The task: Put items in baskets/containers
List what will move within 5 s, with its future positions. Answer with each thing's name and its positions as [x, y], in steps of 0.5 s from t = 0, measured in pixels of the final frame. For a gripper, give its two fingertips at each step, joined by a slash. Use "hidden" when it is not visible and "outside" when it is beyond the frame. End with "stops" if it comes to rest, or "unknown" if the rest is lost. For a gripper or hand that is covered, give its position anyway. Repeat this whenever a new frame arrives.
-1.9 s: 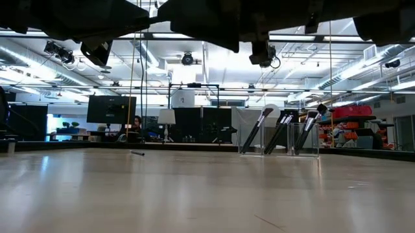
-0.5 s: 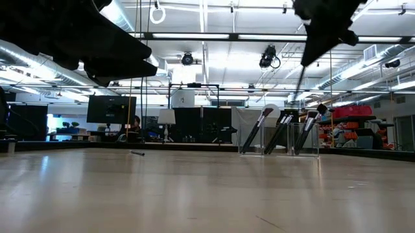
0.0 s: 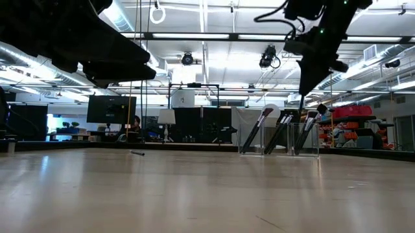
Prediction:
black makeup brush: [300, 110] [303, 133] stops
thin black and silver makeup brush: [137, 153] [137, 153] [137, 153] [137, 153] [137, 153] [134, 153] [127, 153] [124, 153] [124, 155] [115, 160] [113, 159]
robot's left gripper: [156, 75]/[150, 61] [156, 75]/[150, 61] [156, 75]/[150, 60] [160, 78]/[158, 63] [127, 100]/[136, 97] [123, 126]/[140, 127] [129, 150]/[143, 151] [137, 157]/[139, 158] [136, 162]/[136, 162] [136, 165]/[136, 165] [138, 156]/[134, 162]
robot's right gripper: [302, 93]/[302, 93] [301, 115]/[303, 116] [298, 108]/[306, 110] [266, 52]/[271, 58] [213, 41]/[215, 50] [200, 87]/[202, 96] [199, 87]/[202, 96] [200, 86]/[202, 95] [200, 85]/[202, 95] [199, 83]/[201, 94] [198, 81]/[200, 91]

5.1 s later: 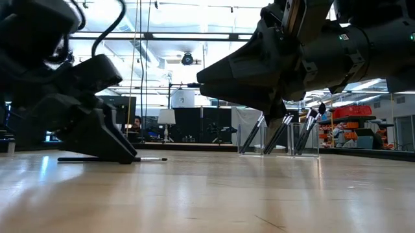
thin black and silver makeup brush: [113, 159] [113, 159] [115, 152] [118, 142] [121, 133] [131, 85] [133, 79] [182, 72] [231, 66] [268, 66] [259, 92]
robot's left gripper: [135, 157]/[131, 162] [133, 144]/[131, 146] [141, 170]/[138, 174] [138, 177]/[137, 177] [154, 134]/[154, 134] [171, 77]/[170, 75] [177, 66]/[176, 63] [178, 66]/[176, 63] [187, 74]/[181, 62] [190, 96]/[183, 79] [190, 102]/[184, 86]
robot's right gripper: [198, 81]/[200, 91] [193, 81]/[196, 91] [191, 72]/[194, 83] [195, 54]/[196, 67] [210, 98]/[212, 107] [199, 88]/[201, 91] [177, 59]/[180, 59] [180, 62]/[181, 61] [204, 73]/[204, 73] [294, 32]/[294, 32] [274, 68]/[274, 68]

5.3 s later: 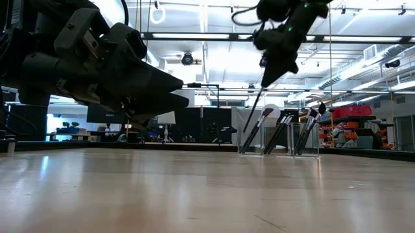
thin black and silver makeup brush: [254, 107] [250, 124] [250, 127] stops
robot's left gripper: [190, 104]/[184, 89] [190, 104]/[184, 89] [190, 104]/[184, 88] [190, 105]/[185, 89] [197, 97]/[193, 81] [200, 97]/[196, 81] [199, 101]/[195, 85] [196, 105]/[193, 90] [195, 105]/[191, 91] [198, 107]/[197, 93] [203, 101]/[203, 84]
robot's right gripper: [264, 85]/[264, 85] [261, 99]/[261, 99] [257, 99]/[261, 101] [248, 72]/[250, 76] [251, 100]/[251, 100] [260, 111]/[260, 111] [256, 100]/[256, 100] [273, 45]/[273, 45] [328, 29]/[328, 29] [339, 54]/[338, 54] [330, 51]/[330, 51]

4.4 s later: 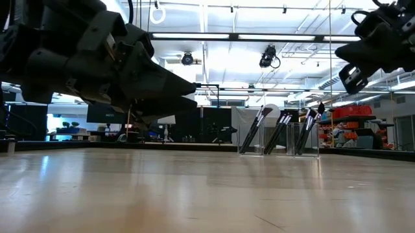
robot's left gripper: [198, 107]/[196, 93] [200, 105]/[200, 89] [205, 98]/[204, 81] [203, 103]/[203, 87] [203, 103]/[203, 86] [204, 97]/[201, 78] [160, 61]/[160, 61] [140, 63]/[140, 63] [117, 38]/[117, 38] [101, 45]/[101, 45] [102, 54]/[102, 54]
robot's right gripper: [338, 53]/[338, 53] [333, 52]/[333, 53] [341, 28]/[341, 28] [338, 54]/[338, 55] [334, 69]/[334, 69] [331, 62]/[330, 62] stops

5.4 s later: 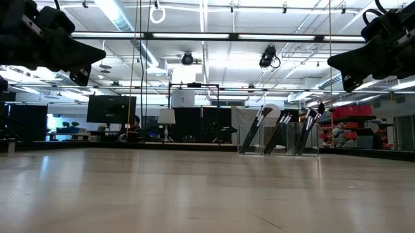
robot's right gripper: [331, 62]/[329, 63] [331, 62]/[329, 63] [333, 51]/[332, 52] stops

